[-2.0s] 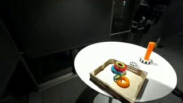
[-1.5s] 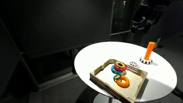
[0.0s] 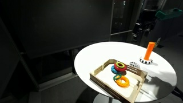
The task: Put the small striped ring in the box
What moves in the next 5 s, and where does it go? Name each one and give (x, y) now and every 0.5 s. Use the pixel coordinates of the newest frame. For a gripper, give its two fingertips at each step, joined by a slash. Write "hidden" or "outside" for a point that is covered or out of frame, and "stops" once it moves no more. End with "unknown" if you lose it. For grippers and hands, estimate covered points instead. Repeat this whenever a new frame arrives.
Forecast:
gripper: (145, 38)/(136, 40) (144, 41)/(135, 43) (144, 43)/(135, 46) (143, 49)/(133, 52) (143, 56)/(133, 58) (142, 60)/(133, 62) (139, 61)/(130, 63) (138, 62)/(128, 64) (138, 63)/(128, 64) (139, 64)/(129, 65) (136, 64)/(130, 65)

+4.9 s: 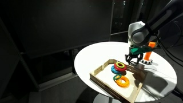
small black and white striped ring: (133, 64) (133, 62) (133, 60) (129, 57) (127, 56) (125, 60) (123, 64) (124, 69) (126, 74) (125, 76) (125, 76)
gripper: (137, 64)/(130, 65) (134, 63)/(132, 64) (133, 60)/(132, 61) (129, 57)/(128, 57) (127, 56)/(126, 57) (127, 57)/(126, 57) (123, 63)/(122, 63) (124, 69)/(123, 70) (128, 72)/(126, 73) (131, 70)/(124, 75) (131, 67)/(122, 73)

